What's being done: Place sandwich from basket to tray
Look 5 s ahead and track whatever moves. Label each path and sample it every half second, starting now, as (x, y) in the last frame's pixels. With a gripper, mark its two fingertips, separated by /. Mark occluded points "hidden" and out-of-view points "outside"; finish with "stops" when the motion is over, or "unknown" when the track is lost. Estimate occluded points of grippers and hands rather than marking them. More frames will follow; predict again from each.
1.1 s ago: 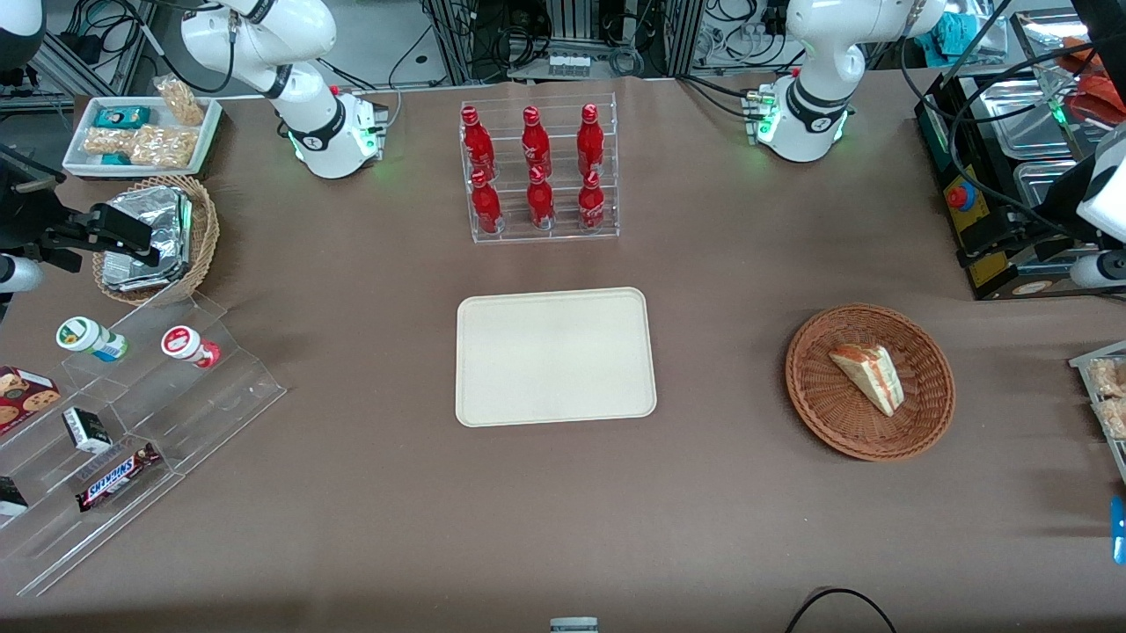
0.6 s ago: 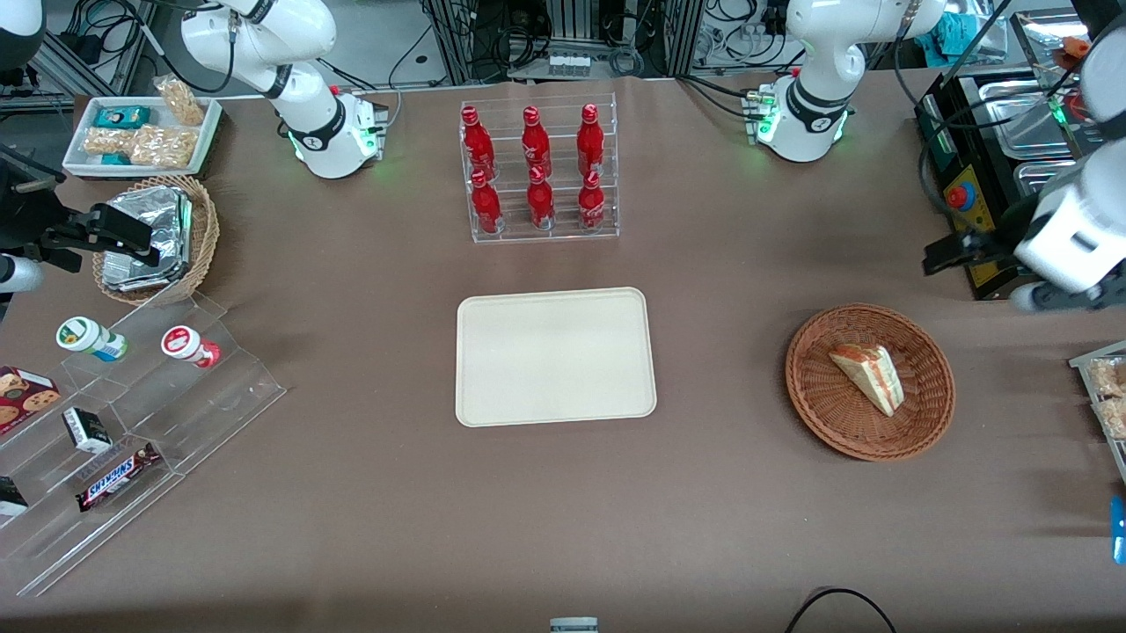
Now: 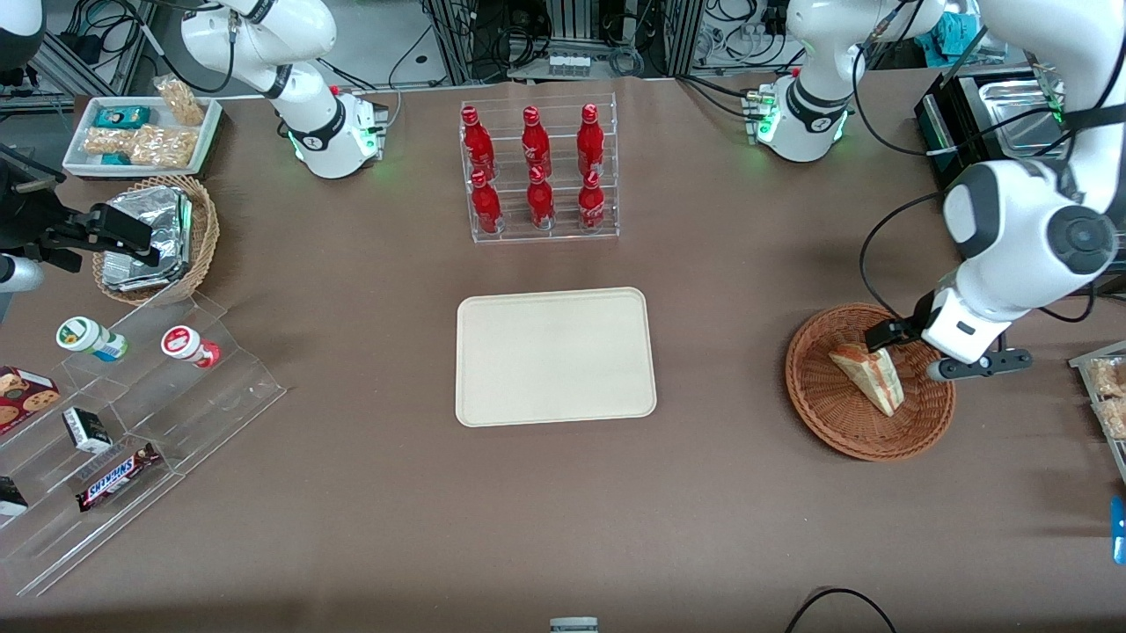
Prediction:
wrapped triangular sandwich: (871, 376) (871, 376) (871, 376) (876, 365) (797, 359) (665, 360) (578, 356) (557, 354) stops
gripper: (871, 348)/(922, 340) (871, 368)/(904, 337) (858, 375)/(883, 341) (871, 353)/(881, 339) (814, 333)/(822, 331) (662, 336)/(669, 335) (558, 333)/(564, 331) (555, 334)/(562, 333) (535, 341)/(566, 331) (582, 333)/(631, 311) (723, 330)/(778, 317)

